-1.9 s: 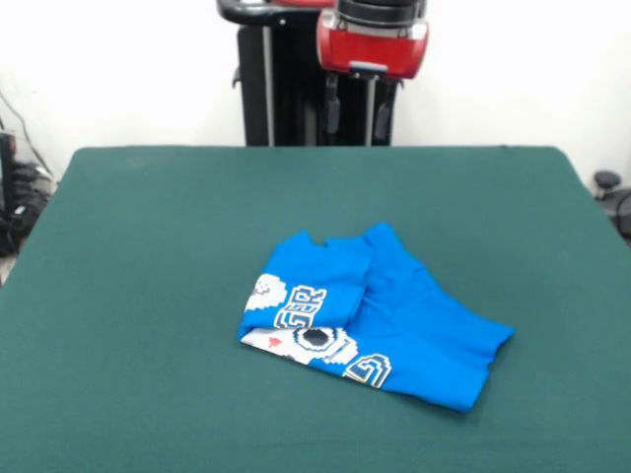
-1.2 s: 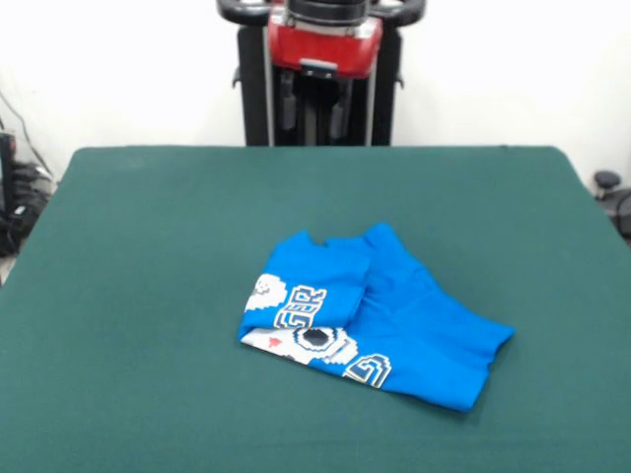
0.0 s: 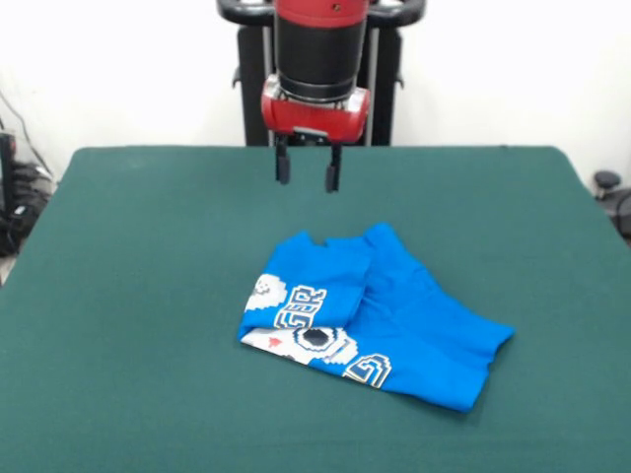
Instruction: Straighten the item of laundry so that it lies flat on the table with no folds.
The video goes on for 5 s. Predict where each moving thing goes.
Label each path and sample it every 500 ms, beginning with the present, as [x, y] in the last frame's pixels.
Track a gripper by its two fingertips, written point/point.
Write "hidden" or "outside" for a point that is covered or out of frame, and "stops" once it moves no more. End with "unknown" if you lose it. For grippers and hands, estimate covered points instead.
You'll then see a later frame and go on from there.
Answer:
gripper: [328, 192]/[293, 186] [327, 215]/[290, 208] [342, 243]/[303, 237] [368, 262]/[328, 257] [375, 279]/[334, 275] [372, 296]/[332, 291] [370, 292]/[334, 285] [376, 287]/[341, 274] [339, 299]/[305, 284] [313, 311]/[281, 295] [312, 312]/[280, 296]

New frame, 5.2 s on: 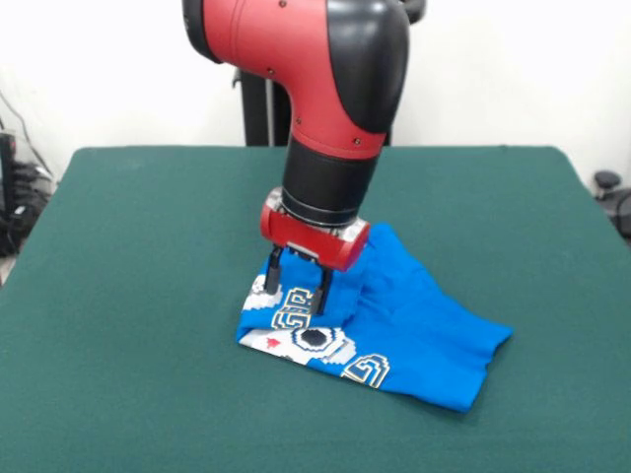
gripper: [312, 314]/[279, 298] [313, 312]/[279, 296] [319, 314]/[284, 298] [339, 330]/[305, 316] [348, 336]/[313, 324] [364, 330]/[328, 318] [368, 323]/[330, 312] [369, 310]/[332, 300] [370, 293]/[335, 284] [365, 286]/[331, 278] [365, 287]/[331, 278]

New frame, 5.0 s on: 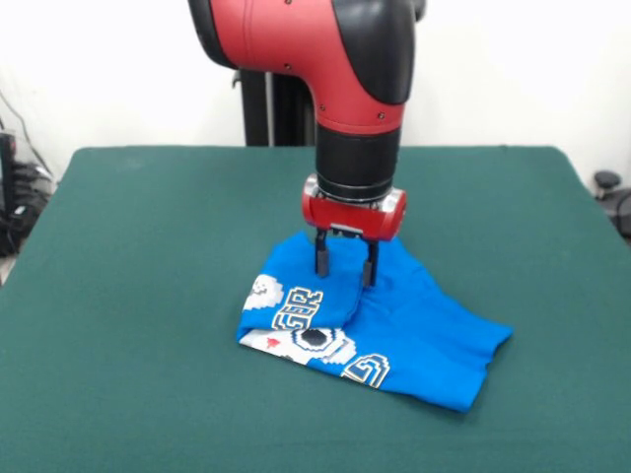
gripper: [365, 287]/[331, 278] [365, 287]/[331, 278] [368, 287]/[334, 279] [371, 287]/[337, 279] [372, 290]/[338, 281] [375, 300]/[341, 291] [375, 301]/[341, 292] [376, 300]/[342, 292] [376, 301]/[342, 294] [376, 302]/[342, 294] [365, 301]/[345, 296]

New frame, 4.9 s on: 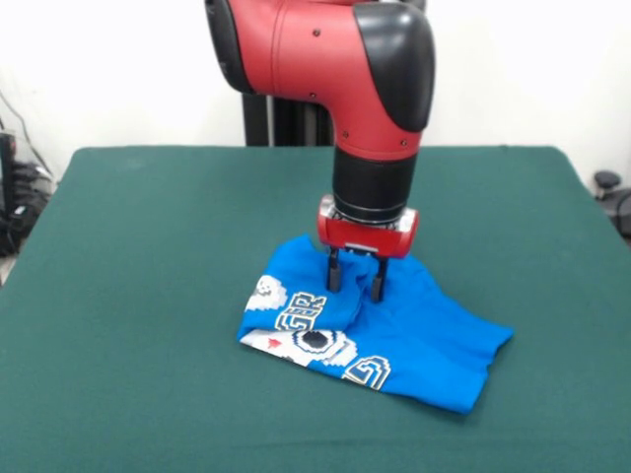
gripper: [376, 302]/[342, 294] [351, 299]/[351, 299] [351, 298]/[351, 298] [351, 295]/[351, 295] [369, 298]/[334, 291] [371, 298]/[335, 291] [371, 298]/[336, 291] [372, 298]/[336, 291] [372, 298]/[337, 291] [369, 298]/[334, 292] [363, 299]/[328, 292]

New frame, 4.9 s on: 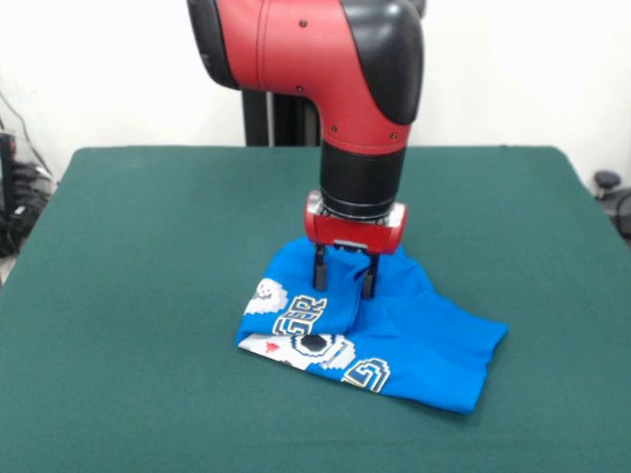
gripper: [363, 299]/[328, 292] [360, 299]/[325, 292] [360, 299]/[325, 292] [353, 298]/[331, 293] [343, 296]/[343, 296] [342, 296]/[342, 296] [342, 296]/[342, 296] [342, 296]/[342, 296] [343, 296]/[343, 296] [345, 294]/[345, 294] [352, 292]/[336, 289]

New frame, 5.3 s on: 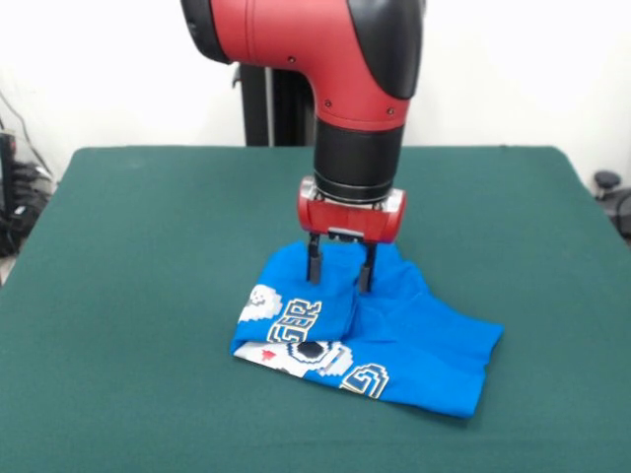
gripper: [362, 293]/[325, 286] [361, 289]/[323, 282] [361, 286]/[324, 279] [363, 286]/[326, 279] [362, 292]/[325, 284] [359, 305]/[321, 297] [358, 313]/[319, 305] [360, 312]/[321, 305] [365, 312]/[326, 304] stops

